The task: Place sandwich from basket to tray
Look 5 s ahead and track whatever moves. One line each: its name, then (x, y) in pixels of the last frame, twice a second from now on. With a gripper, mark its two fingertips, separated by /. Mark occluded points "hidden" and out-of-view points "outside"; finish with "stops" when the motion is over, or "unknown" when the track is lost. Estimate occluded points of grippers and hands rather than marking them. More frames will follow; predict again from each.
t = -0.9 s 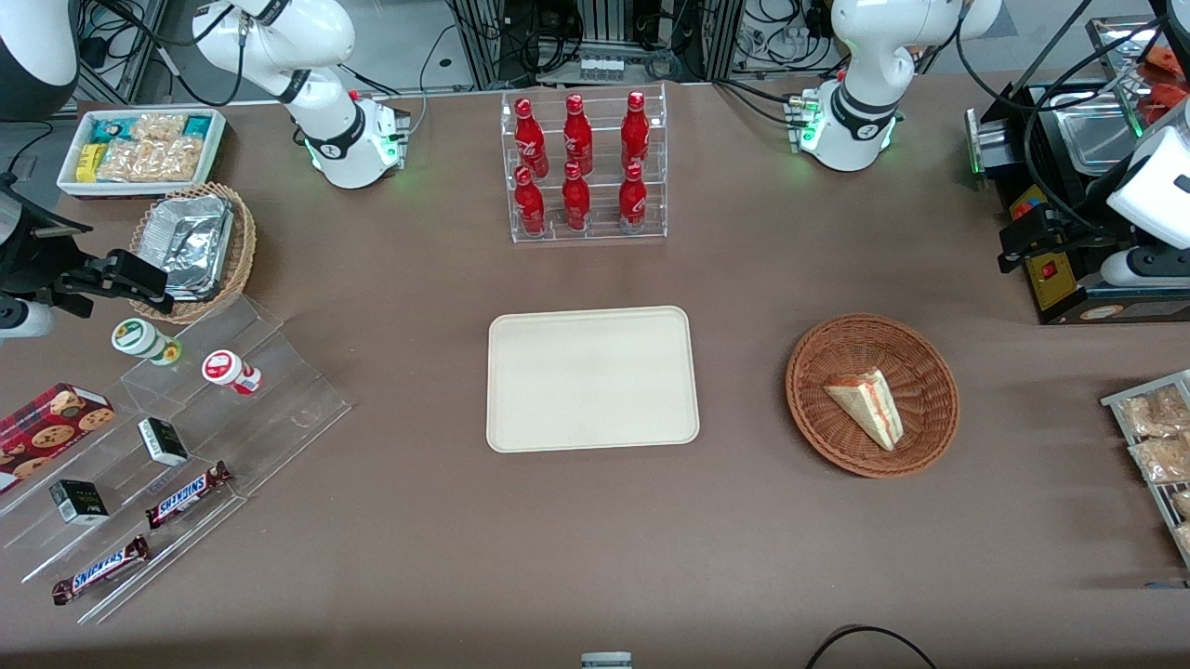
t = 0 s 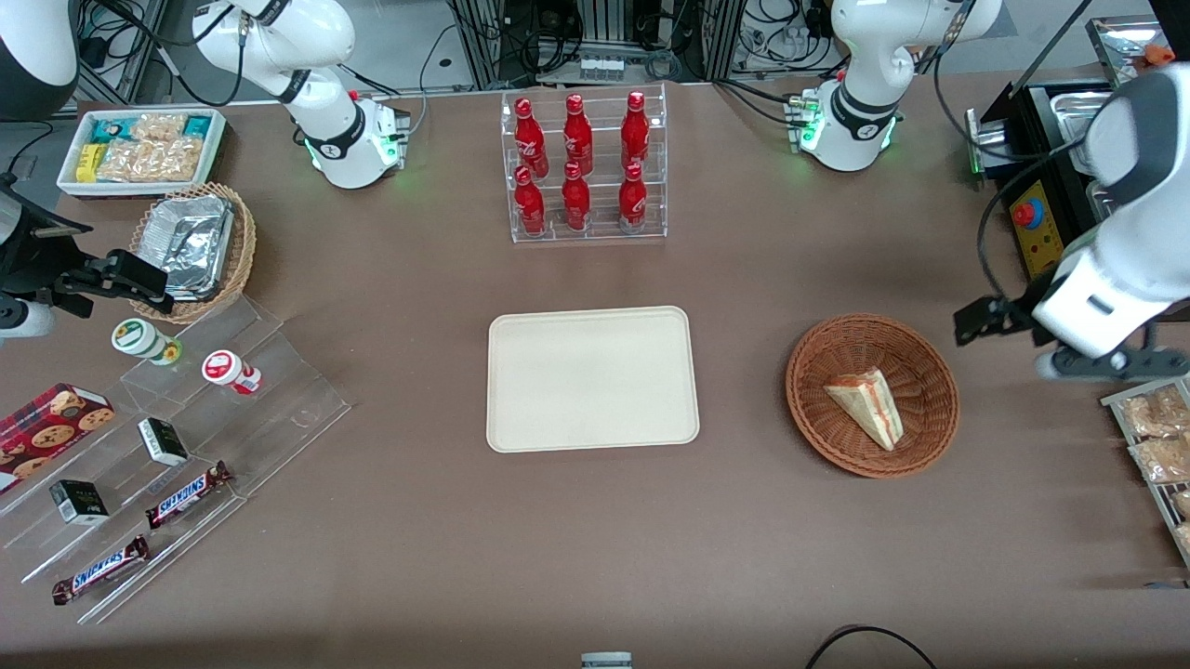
triangular sandwich: (868, 405) (868, 405) (868, 406) (868, 409) (868, 410) (850, 408) (812, 403) (739, 395) (623, 383) (603, 378) (591, 375)
gripper: (960, 340)/(1030, 339) (886, 397)/(940, 379) (865, 403)/(908, 379) (856, 401)/(898, 376) (848, 401)/(883, 381) (868, 402)/(883, 394) (854, 385)/(864, 381) (718, 366)/(730, 365) (617, 358)/(627, 358) (591, 361)/(601, 361) (580, 359)/(608, 361)

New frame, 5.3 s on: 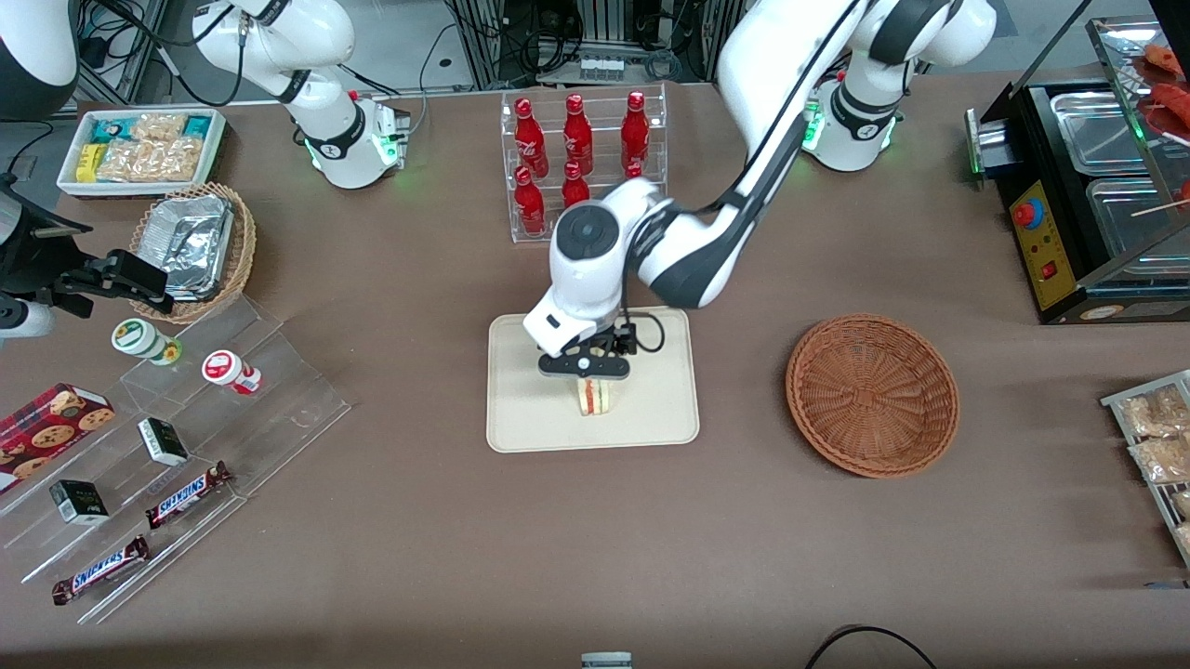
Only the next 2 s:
gripper: (562, 357)/(613, 359) (645, 341)/(710, 335) (838, 293)/(915, 289) (936, 282)/(1015, 281) (993, 284)/(1074, 287)

